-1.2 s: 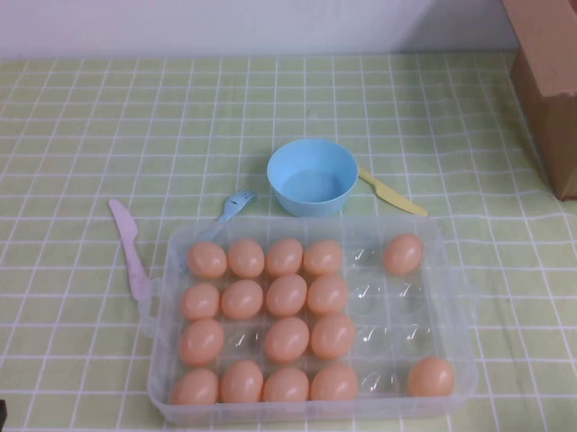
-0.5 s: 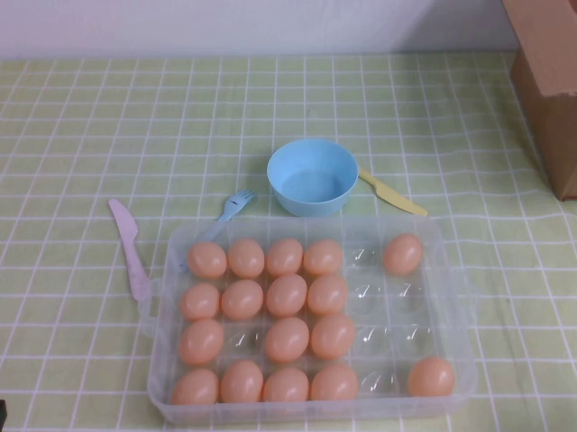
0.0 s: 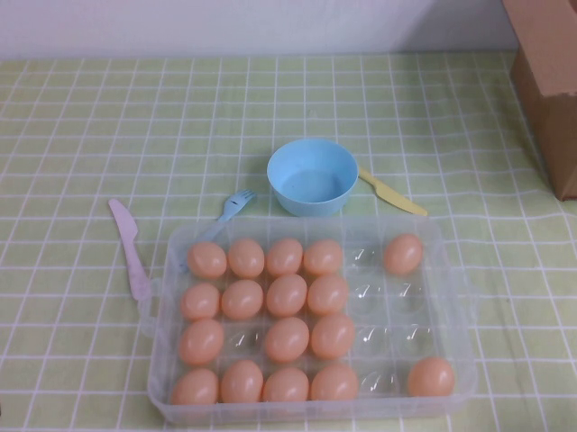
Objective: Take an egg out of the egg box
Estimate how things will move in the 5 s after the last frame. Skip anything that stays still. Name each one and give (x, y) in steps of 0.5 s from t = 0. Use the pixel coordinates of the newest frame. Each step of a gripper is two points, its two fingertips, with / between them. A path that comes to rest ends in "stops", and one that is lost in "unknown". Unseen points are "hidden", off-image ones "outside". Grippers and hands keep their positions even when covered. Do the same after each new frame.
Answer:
brown egg: (242, 299) (242, 299) (242, 299) (242, 299) (242, 299) (242, 299) (242, 299) (248, 278) (276, 197) hidden (302, 178)
robot's left gripper: outside outside (11, 359)/(11, 359) (33, 319)/(33, 319) (191, 295)/(191, 295) (227, 256)/(254, 274) (229, 288)/(259, 309) (237, 283)/(259, 299) (278, 155)/(304, 173) (293, 147)/(316, 160) (288, 154)/(320, 171)

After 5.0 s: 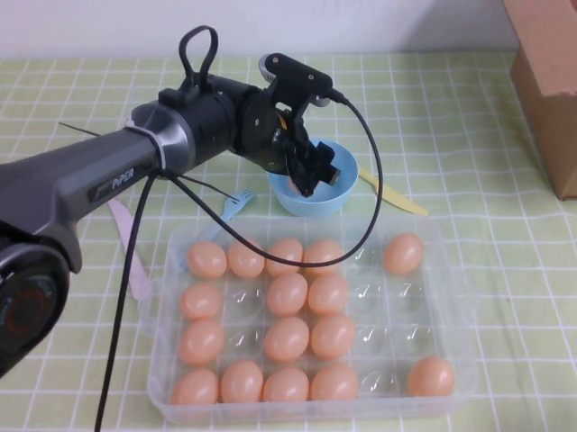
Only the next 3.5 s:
robot's left gripper: (288, 154)/(320, 171) (270, 147)/(272, 148) (204, 188)/(205, 188) (172, 199)/(172, 199) (2, 321)/(3, 321) outside outside outside

